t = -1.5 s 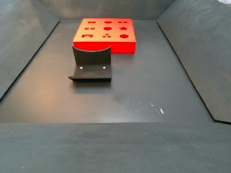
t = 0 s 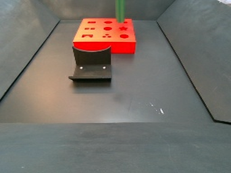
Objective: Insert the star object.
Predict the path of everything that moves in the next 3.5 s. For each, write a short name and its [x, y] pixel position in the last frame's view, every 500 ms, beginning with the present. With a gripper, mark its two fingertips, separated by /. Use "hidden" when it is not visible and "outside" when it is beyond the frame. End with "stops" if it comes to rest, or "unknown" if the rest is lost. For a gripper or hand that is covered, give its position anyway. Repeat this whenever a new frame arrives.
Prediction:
green star peg: [120, 11] [120, 11] [123, 12] [125, 14] [124, 14] [124, 15] stops
robot gripper: outside outside outside outside outside outside [120, 7]/[131, 7] [121, 11]/[131, 12]

